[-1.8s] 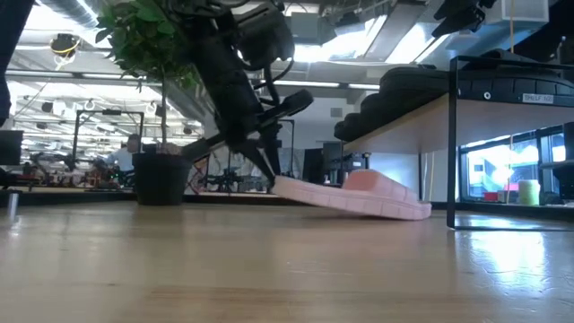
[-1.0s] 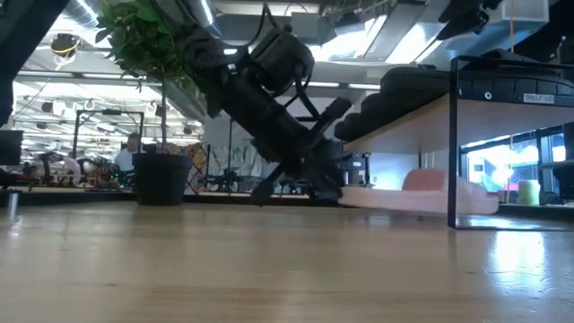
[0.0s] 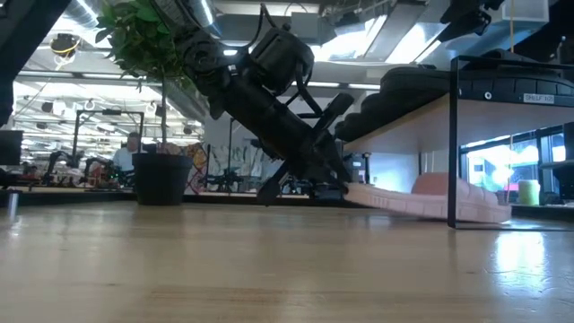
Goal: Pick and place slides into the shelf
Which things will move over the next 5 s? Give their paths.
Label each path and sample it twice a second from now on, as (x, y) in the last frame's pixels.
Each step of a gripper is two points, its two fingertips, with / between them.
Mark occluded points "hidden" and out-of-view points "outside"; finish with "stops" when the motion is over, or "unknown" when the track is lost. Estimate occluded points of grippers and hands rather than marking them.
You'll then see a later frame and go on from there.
robot's left gripper: (349, 188)/(351, 185) (346, 192)/(356, 180) (343, 194)/(354, 181) (353, 154)/(361, 146) (332, 173)/(337, 172) (338, 178)/(342, 179) (340, 192)/(345, 194) (343, 192)/(348, 194) (345, 189)/(350, 190) (349, 184)/(354, 185) (353, 179)/(358, 179)

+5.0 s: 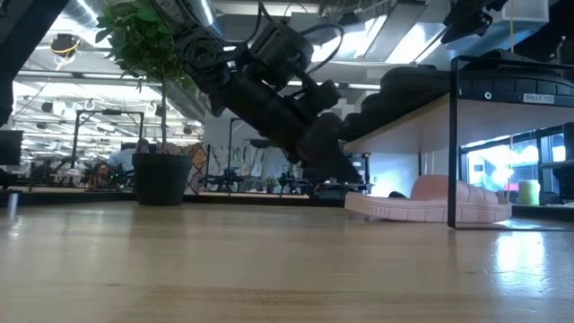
pink slide sandal: (430, 203) (430, 203) (430, 203) (430, 203) (432, 203) (435, 203) (440, 203) (445, 203) stops
robot's left gripper: (353, 179)/(358, 179) (379, 144)/(384, 144) (382, 169)/(387, 170) (361, 154)/(365, 153) (337, 183)/(340, 184) (351, 193)/(354, 195) (360, 199)/(365, 200) (338, 180)/(343, 180) (307, 73)/(312, 64) outside outside
robot's right gripper: (447, 23)/(444, 41) (447, 23)/(444, 41) (448, 24)/(445, 42) (450, 26)/(447, 43) (450, 25)/(447, 43) (450, 25)/(447, 43) (450, 25)/(447, 43) (450, 26)/(447, 43) (450, 27)/(447, 44) (447, 25)/(444, 42) (431, 25)/(430, 41)

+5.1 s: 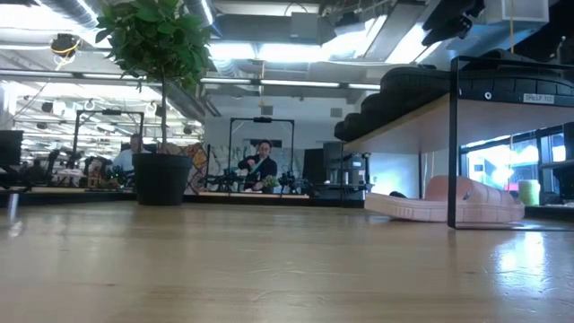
pink slide sandal: hidden hidden hidden hidden hidden hidden (4, 167) (88, 144) (192, 115) (247, 150) (262, 180)
robot's left gripper: outside outside outside outside outside outside outside (138, 84)/(138, 84) (224, 97)/(224, 97) (264, 141)/(264, 141) (282, 163)/(281, 163)
robot's right gripper: (425, 28)/(425, 43) (415, 42)/(416, 57) (418, 41)/(418, 56) (418, 41)/(418, 56) (418, 41)/(418, 56) (422, 43)/(422, 58) stops

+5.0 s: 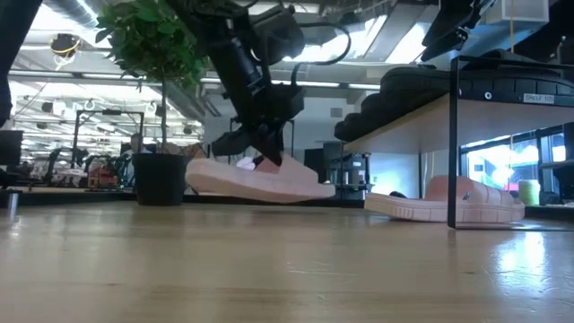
pink slide sandal: (262, 180) (264, 186) (265, 187) (268, 196) (268, 196) (268, 196) (268, 196) (273, 196) (284, 196) (302, 196) (329, 197)
robot's left gripper: (282, 163)/(281, 163) (283, 169)/(282, 170) (285, 168)/(283, 171) (284, 158)/(278, 168) (274, 80)/(284, 74) (276, 38)/(288, 19) (192, 93)/(210, 86) (172, 160)/(191, 159) (187, 201)/(204, 201) (210, 201)/(224, 200) (263, 193)/(274, 188)
robot's right gripper: (424, 45)/(424, 60) (424, 45)/(424, 60) (424, 45)/(424, 60) (424, 45)/(424, 60) (424, 45)/(424, 60) (427, 46)/(426, 61) (427, 46)/(426, 61) (428, 46)/(426, 61) (434, 49)/(432, 63) stops

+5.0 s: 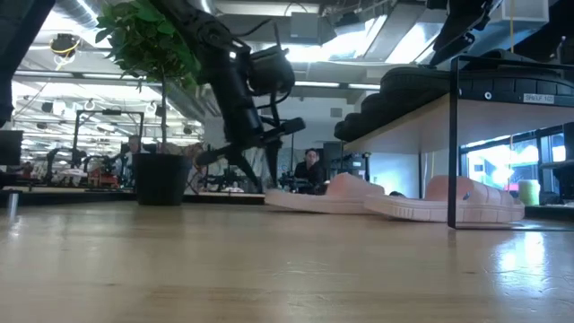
pink slide sandal: (329, 197) (343, 197) (343, 197) (343, 197) (343, 197) (344, 197) (349, 197) (365, 197) (369, 197) stops
robot's left gripper: (263, 193)/(274, 188) (290, 165)/(299, 159) (270, 123)/(277, 118) (269, 155)/(272, 152) (280, 175)/(281, 175) (277, 187)/(278, 188) (280, 198)/(281, 200) (300, 194)/(302, 196) (311, 192)/(313, 194) (325, 163)/(329, 163) (291, 141)/(294, 140)

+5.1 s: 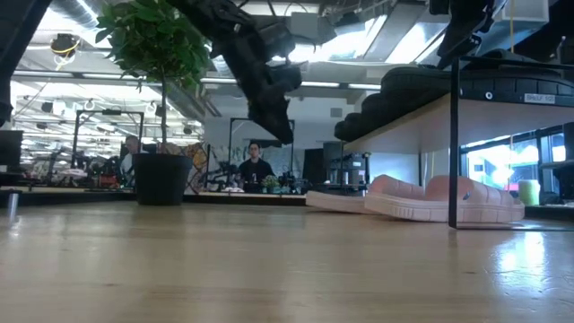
pink slide sandal: (370, 197) (370, 197) (385, 197) (389, 197) stops
robot's left gripper: (288, 143)/(291, 142) (298, 188)/(300, 189) (325, 196)/(327, 197) (344, 189)/(347, 190) (330, 169)/(335, 171) (329, 181)/(335, 182) (324, 183)/(331, 183) (326, 185)/(333, 185) (326, 193)/(334, 193) (331, 195)/(338, 194) (334, 161)/(342, 159)

